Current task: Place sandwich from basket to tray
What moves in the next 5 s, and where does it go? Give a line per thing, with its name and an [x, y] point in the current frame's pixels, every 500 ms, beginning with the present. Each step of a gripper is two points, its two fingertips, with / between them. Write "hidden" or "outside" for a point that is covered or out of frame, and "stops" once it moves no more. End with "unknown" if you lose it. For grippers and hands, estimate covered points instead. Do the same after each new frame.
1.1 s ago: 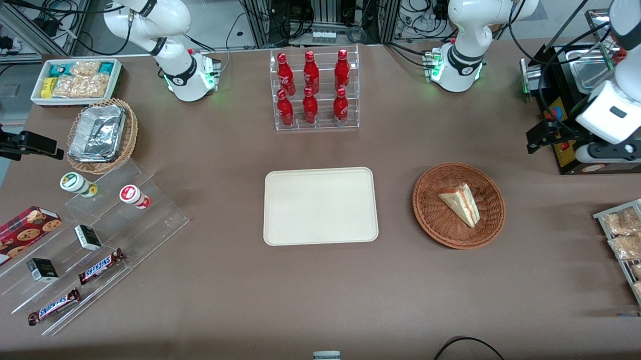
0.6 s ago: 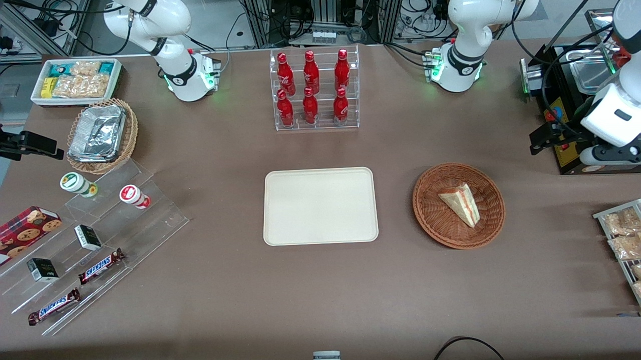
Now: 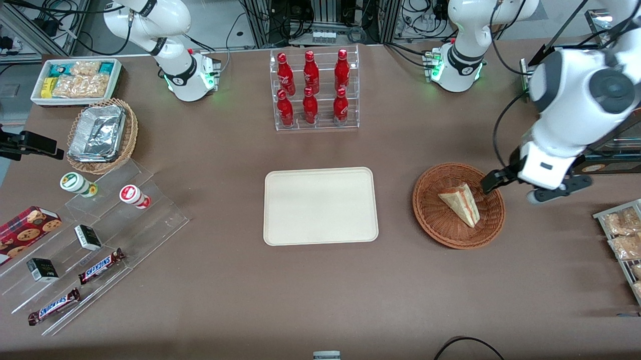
triangular sandwich: [461, 204] [461, 204] [461, 204] [461, 205] [465, 208] [443, 212] [385, 216] [332, 213] [319, 208] stops
gripper: [485, 192]/[516, 181] [467, 201]/[490, 186] [455, 208]/[475, 194] [448, 204]/[467, 192] [461, 202]/[469, 198] [449, 198]/[454, 196] [375, 201]/[380, 200] [327, 199]/[332, 199] [317, 198]/[321, 198] [308, 198]/[324, 198] [309, 189]/[339, 186]

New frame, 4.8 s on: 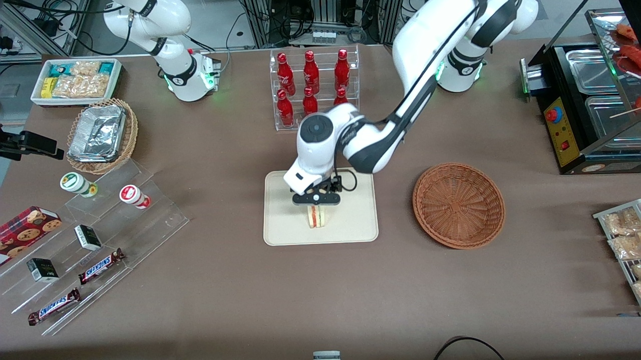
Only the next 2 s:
gripper: [303, 195]/[330, 194] [347, 191]/[380, 184] [404, 188]/[441, 178] [464, 172]/[505, 168] [517, 148]/[559, 150]

